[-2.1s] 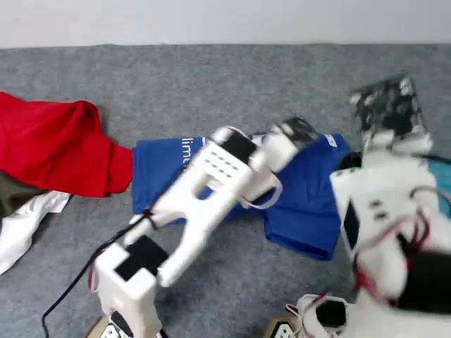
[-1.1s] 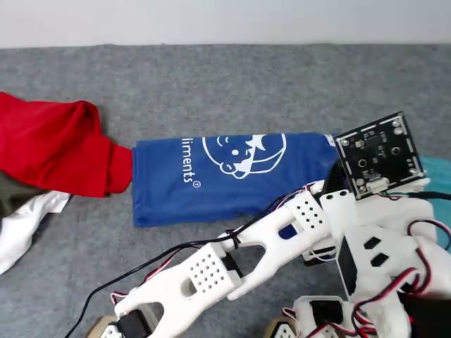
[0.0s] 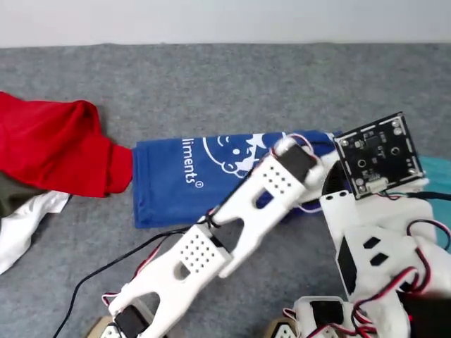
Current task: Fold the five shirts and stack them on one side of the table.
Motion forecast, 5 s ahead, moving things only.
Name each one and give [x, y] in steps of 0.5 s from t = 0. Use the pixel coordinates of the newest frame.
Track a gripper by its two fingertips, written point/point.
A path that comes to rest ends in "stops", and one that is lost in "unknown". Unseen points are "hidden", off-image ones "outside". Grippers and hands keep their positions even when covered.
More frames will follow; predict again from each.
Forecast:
left gripper: [312, 192]/[307, 184] [302, 178]/[297, 172] [295, 170]/[289, 163] [302, 179]/[295, 170] [305, 186]/[297, 175] [291, 180]/[284, 171] [277, 174]/[270, 166] [289, 196]/[282, 186] [268, 200]/[261, 191] [264, 188]/[257, 180] [267, 195]/[259, 187]

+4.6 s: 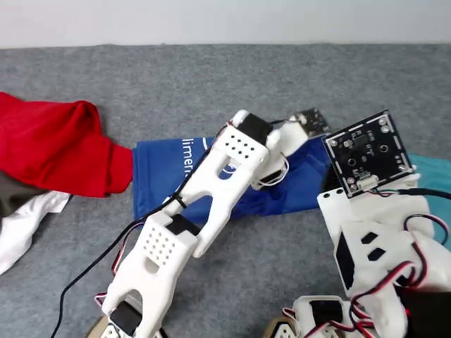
blue printed shirt: [239, 177] [239, 177] [239, 177] [239, 177] [239, 177] [239, 177] [239, 177] [239, 177] [226, 177] [205, 175] [220, 173]
left gripper: [264, 186]/[257, 178] [267, 197]/[260, 188] [265, 194]/[258, 186] [260, 175]/[252, 167] [204, 155]/[191, 149] [154, 176]/[128, 173] [146, 189]/[121, 188] [149, 194]/[131, 191] [130, 185]/[123, 184] [113, 169]/[107, 167] [160, 150]/[153, 147]
right gripper: [329, 177]/[340, 172] [329, 177]/[340, 172] [329, 177]/[340, 172] [329, 177]/[340, 172] [341, 174]/[352, 169] [355, 185]/[366, 180] [356, 191]/[367, 186] stops

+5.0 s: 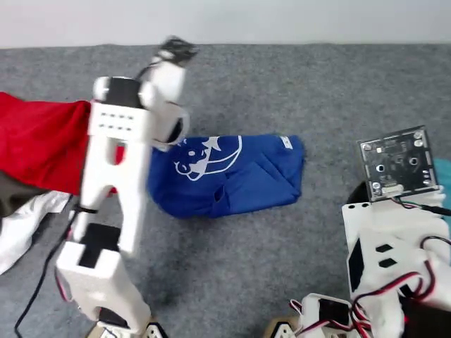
blue printed shirt: [221, 173] [248, 174] [253, 174] stops
left gripper: [163, 149]/[156, 146] [247, 163]/[242, 158] [283, 161]/[276, 154] [266, 157]/[255, 149] [257, 177]/[244, 168] [277, 205]/[267, 195] [274, 209]/[265, 200] [228, 197]/[218, 190] [187, 172]/[176, 165] [143, 156]/[132, 151] [95, 156]/[85, 152]
right gripper: [356, 191]/[367, 186] [356, 191]/[367, 186] [356, 191]/[367, 186] [354, 193]/[365, 188] [353, 194]/[364, 189] [353, 194]/[364, 189] [353, 194]/[364, 189] [346, 194]/[357, 189] [328, 195]/[340, 190] [309, 189]/[321, 184] [288, 172]/[300, 167]

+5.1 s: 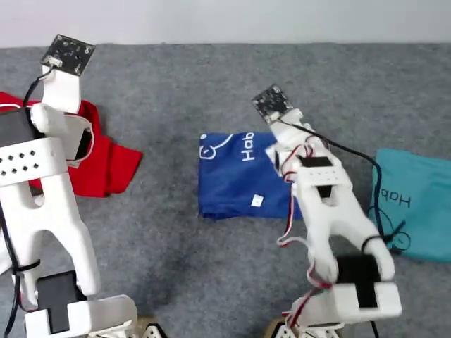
blue printed shirt: [255, 175] [255, 175] [255, 175] [255, 175] [258, 179] [265, 178] [274, 172] [283, 166] [286, 163] [286, 163] [290, 164]
right gripper: [283, 169]/[295, 163] [278, 168]/[294, 162] [275, 173]/[298, 168] [273, 181]/[295, 179] [277, 188]/[290, 186] [284, 185]/[297, 183] [291, 171]/[307, 172] [297, 157]/[318, 161] [285, 157]/[309, 166] [277, 163]/[296, 173] [286, 163]/[296, 168]

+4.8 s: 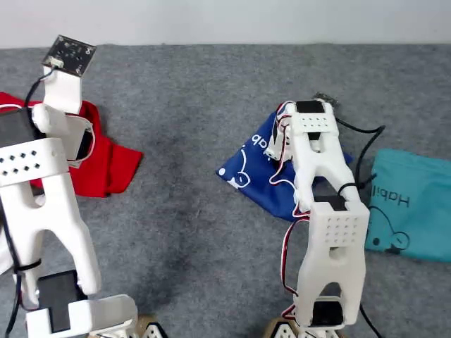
blue printed shirt: [286, 163] [295, 166] [328, 166] [385, 175] [412, 193] [415, 203] stops
right gripper: [279, 163]/[290, 170] [295, 163]/[304, 165] [327, 158]/[335, 159] [393, 173]/[400, 176] [433, 194]/[439, 198] [443, 204]/[449, 210] [443, 205]/[450, 212] [441, 205]/[450, 215] [441, 206]/[450, 217] [438, 203]/[448, 214] [401, 184]/[414, 191]

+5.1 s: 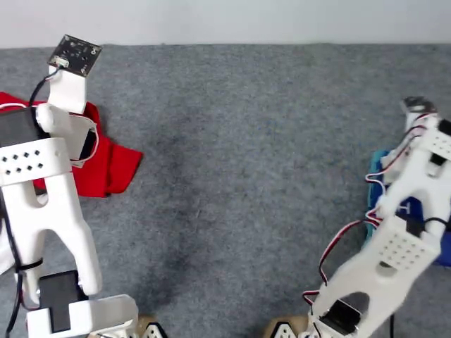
red shirt: [61, 146] [61, 146] [61, 146] [61, 146] [73, 147] [101, 150] [159, 192] [170, 211] stops
left gripper: [90, 157]/[80, 153] [88, 168]/[76, 163] [96, 184]/[78, 178] [121, 192]/[92, 184] [122, 182]/[115, 179] [147, 168]/[140, 164] [173, 210]/[166, 204] [144, 203]/[116, 191] [143, 252]/[119, 241] [183, 270]/[162, 255] [212, 284]/[195, 266]
right gripper: [393, 179]/[405, 185] [391, 179]/[404, 185] [386, 200]/[398, 204] [366, 238]/[377, 242] [364, 240]/[375, 244] [364, 240]/[375, 244] [364, 240]/[375, 244] [346, 240]/[358, 240] [296, 244]/[308, 238] [294, 249]/[306, 242] [294, 249]/[306, 242]

